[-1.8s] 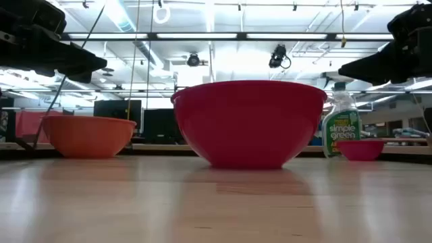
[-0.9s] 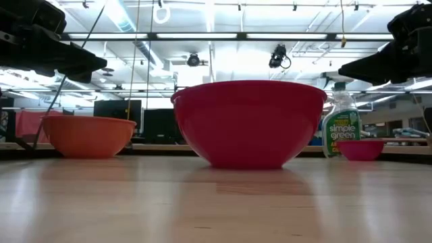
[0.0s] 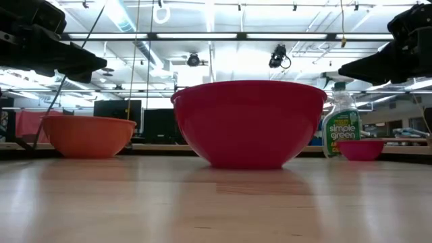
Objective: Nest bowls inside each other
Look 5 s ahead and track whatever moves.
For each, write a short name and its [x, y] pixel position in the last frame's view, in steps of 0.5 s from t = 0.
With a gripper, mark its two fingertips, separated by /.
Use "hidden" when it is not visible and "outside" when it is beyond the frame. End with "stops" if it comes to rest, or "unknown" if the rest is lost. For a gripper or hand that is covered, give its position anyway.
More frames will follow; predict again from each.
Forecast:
robot's left gripper: [104, 63]/[94, 59] [106, 53]/[97, 45] [107, 30]/[98, 19] [107, 37]/[101, 29] [117, 38]/[114, 33] [112, 33]/[109, 27] [105, 25]/[98, 17] [107, 18]/[101, 11] [105, 11]/[100, 4] [105, 11]/[100, 4] [104, 16]/[99, 9]
robot's right gripper: [341, 71]/[338, 73] [341, 71]/[338, 73] [344, 19]/[342, 28] [341, 8]/[339, 18] [258, 1]/[262, 8] [183, 24]/[188, 28] [134, 52]/[140, 55] [110, 81]/[121, 84] [114, 105]/[129, 107] [119, 120]/[133, 119] [120, 133]/[133, 130]

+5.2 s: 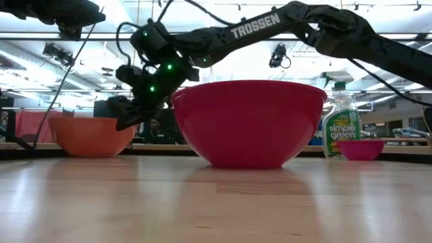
orange bowl: [92, 136] [95, 136] [95, 136] [95, 136] [98, 136] [113, 135] [113, 135] [114, 134] [114, 133] [121, 132] [130, 123]
robot's left gripper: [104, 18]/[99, 11] [107, 58]/[107, 55] [113, 83]/[117, 83] [109, 110]/[114, 112] [124, 133]/[127, 132] [140, 112]/[142, 109] [134, 80]/[136, 77] [130, 66]/[131, 63] [126, 73]/[127, 70] stops
robot's right gripper: [118, 126]/[132, 122] [137, 120]/[150, 115] [158, 124]/[167, 118] [159, 84]/[167, 81] [167, 81]/[173, 79] [166, 91]/[174, 92] [157, 110]/[169, 113] [157, 125]/[170, 128] [156, 115]/[168, 119] [171, 127]/[184, 127] [169, 127]/[179, 130]

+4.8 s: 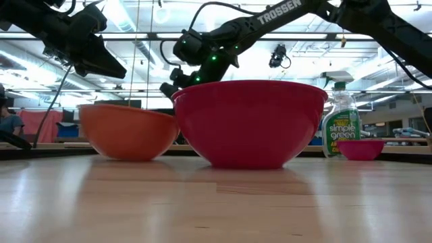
large red bowl: [248, 124] [262, 124] [275, 124] [283, 124] [283, 124] [281, 123] [275, 122] [269, 120] stops
orange bowl: [129, 132] [131, 110] [133, 88] [163, 59] [230, 56] [267, 85] hidden hidden hidden hidden hidden
robot's left gripper: [124, 76]/[125, 73] [124, 76]/[125, 73] [122, 50]/[121, 45] [107, 23]/[104, 16] [107, 24]/[104, 16] [107, 24]/[104, 17] [107, 24]/[104, 17] [107, 24]/[104, 17] [107, 24]/[104, 17] [109, 11]/[105, 4] [109, 3]/outside
robot's right gripper: [171, 128]/[182, 130] [170, 127]/[175, 128] [161, 116]/[162, 117] [174, 54]/[175, 55] [244, 39]/[244, 39] [277, 89]/[278, 89] [278, 121]/[280, 123] [246, 95]/[254, 99] [288, 50]/[292, 61] outside outside

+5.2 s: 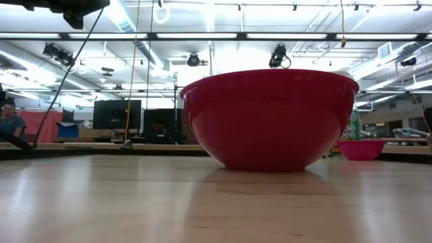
robot's left gripper: [109, 2]/outside [109, 3]/outside [109, 4]/outside [109, 5]/outside [109, 7]/[106, 0] [115, 15]/[111, 8] [125, 27]/[122, 21] [124, 21]/[120, 13] [55, 71]/[31, 64] outside outside
robot's right gripper: outside outside outside [305, 24]/[305, 25] [289, 70]/[290, 70] [292, 104]/[297, 105] [288, 72]/[297, 75] [291, 83]/[298, 84] [305, 74]/[309, 74] [308, 67]/[312, 66] [305, 66]/[310, 65]

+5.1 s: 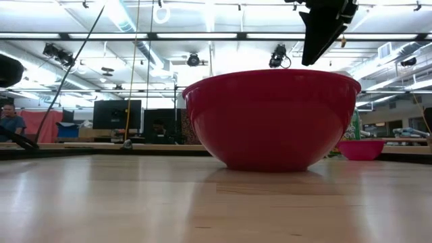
small pink bowl: [360, 150] [360, 150] [360, 150] [360, 150] [360, 150] [360, 150] [360, 150] [361, 148] [362, 141] [362, 134] [352, 115]
robot's left gripper: outside outside [200, 32]/[200, 32] [247, 84]/[247, 83] [253, 111]/[254, 110] [231, 67]/[231, 66] [191, 16]/[189, 8] outside [164, 6]/outside [163, 10]/[156, 4] [157, 36]/[152, 35]
robot's right gripper: [305, 66]/[310, 65] [308, 69]/[312, 68] [327, 42]/[331, 42] [321, 38]/[326, 38] [322, 35]/[328, 36] [340, 60]/[345, 59] [334, 92]/[340, 90] [342, 122]/[350, 115] [340, 140]/[355, 132] [353, 157]/[358, 152] [354, 124]/[354, 123]

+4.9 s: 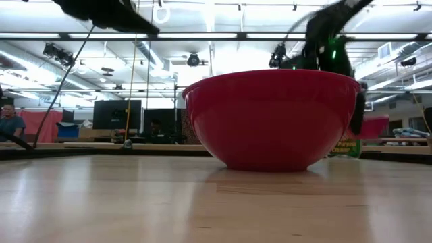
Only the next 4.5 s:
small pink bowl: [363, 128] [306, 67] hidden hidden hidden hidden hidden hidden hidden hidden
robot's left gripper: [159, 30]/[154, 28] [154, 41]/[150, 40] [154, 42]/[150, 40] [154, 41]/[149, 41] [143, 15]/[134, 11] [123, 23]/[115, 17] [113, 33]/[105, 25] [115, 58]/[108, 52] [107, 61]/[101, 55] [101, 68]/[90, 61]
robot's right gripper: [358, 136]/[359, 135] [301, 77]/[301, 77] [260, 102]/[259, 101] [262, 75]/[263, 81] [267, 41]/[269, 44] [279, 62]/[280, 68] [299, 67]/[300, 74] [308, 92]/[310, 98] [320, 84]/[321, 90] [323, 86]/[324, 92]

